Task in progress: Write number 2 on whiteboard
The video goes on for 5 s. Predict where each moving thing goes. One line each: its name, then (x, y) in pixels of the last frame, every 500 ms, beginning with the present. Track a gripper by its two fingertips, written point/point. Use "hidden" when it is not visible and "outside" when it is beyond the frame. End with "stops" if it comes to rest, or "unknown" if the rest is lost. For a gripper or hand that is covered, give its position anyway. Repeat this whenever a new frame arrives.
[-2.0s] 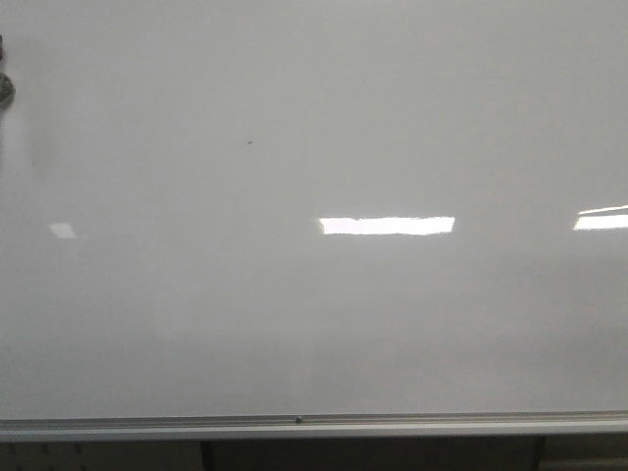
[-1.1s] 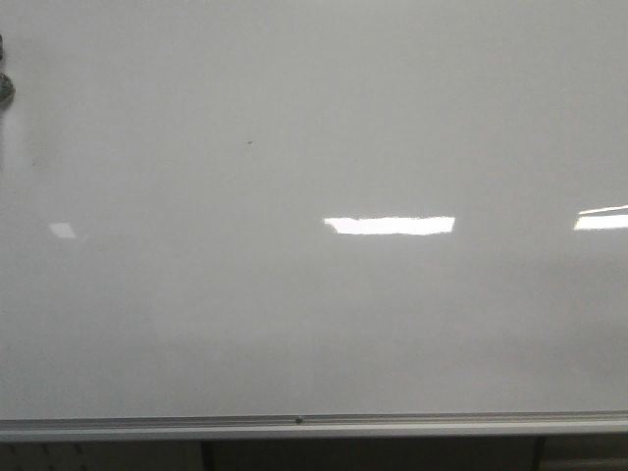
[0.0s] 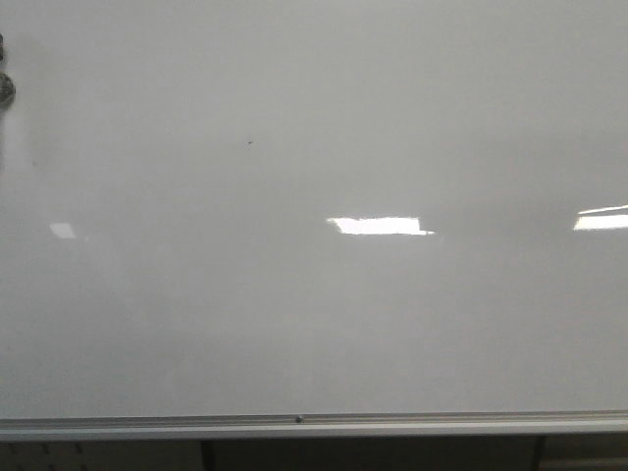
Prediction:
taped whiteboard marker: (3, 86) (3, 86) hidden hidden hidden hidden (78, 110) (146, 137) (208, 121) (222, 118) (222, 118)
robot's left gripper: outside outside outside outside outside/(26, 119) outside/(6, 124) (41, 133)/(54, 134) (131, 187)/(133, 187) (183, 184)/(183, 183) stops

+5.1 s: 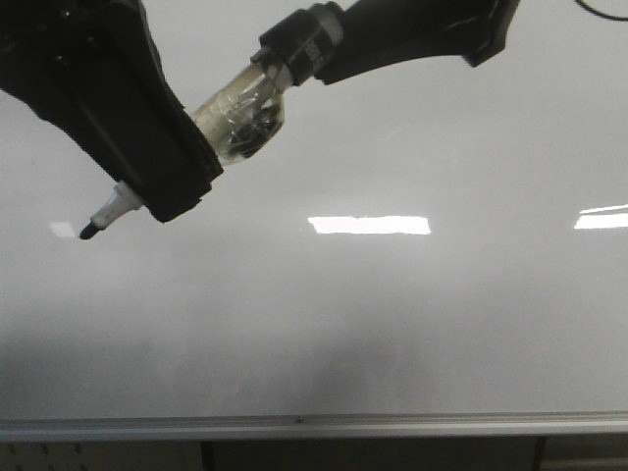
taped whiteboard marker: (222, 118) (199, 128) (184, 125) (225, 146) (388, 164) (525, 105) (502, 37) hidden hidden (488, 1) hidden
robot's left gripper: (184, 185)/(183, 184) (164, 193)/(162, 192) (161, 193)/(159, 193) (194, 176)/(194, 161) (195, 175)/(195, 163) (195, 170)/(195, 169) stops
robot's right gripper: outside/(337, 5) outside/(282, 44) (260, 5)/(280, 43) outside/(271, 34) (456, 88)/(474, 104) (567, 12)/(587, 25) outside outside outside outside outside

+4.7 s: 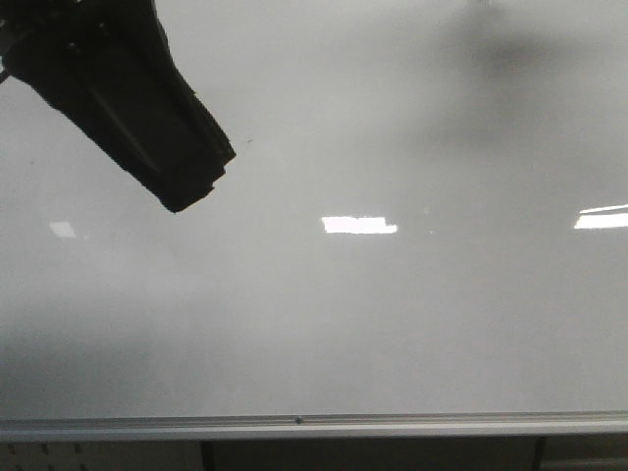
taped whiteboard marker: (488, 1) hidden hidden hidden (530, 7) (499, 15) (534, 16) (553, 9) (545, 16) (579, 68) (536, 38)
robot's left gripper: (195, 169)/(195, 169) (195, 169)/(195, 169) (195, 169)/(195, 169) (195, 169)/(195, 169) (195, 169)/(195, 169) (196, 169)/(196, 169) (196, 169)/(196, 169) (196, 169)/(196, 169) (196, 169)/(196, 169) (250, 132)/(262, 87) (362, 74)/outside

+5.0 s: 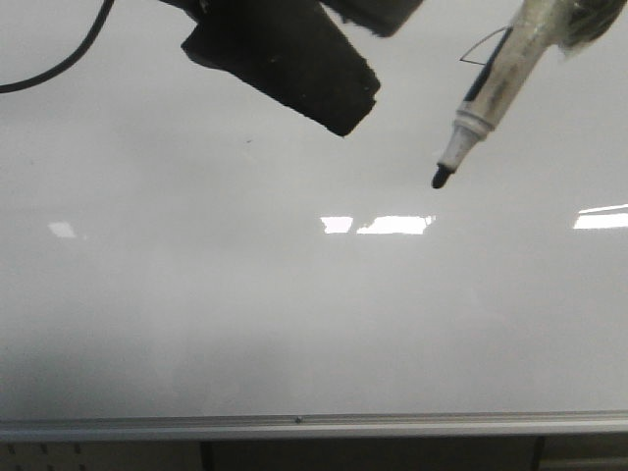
taped whiteboard marker: (535, 37) (427, 18) (407, 28) (401, 32) (239, 41) (77, 51) hidden hidden hidden hidden hidden
robot's left gripper: (364, 73)/outside outside outside outside (282, 160)/(292, 159) (48, 124)/(60, 122) outside outside outside outside outside

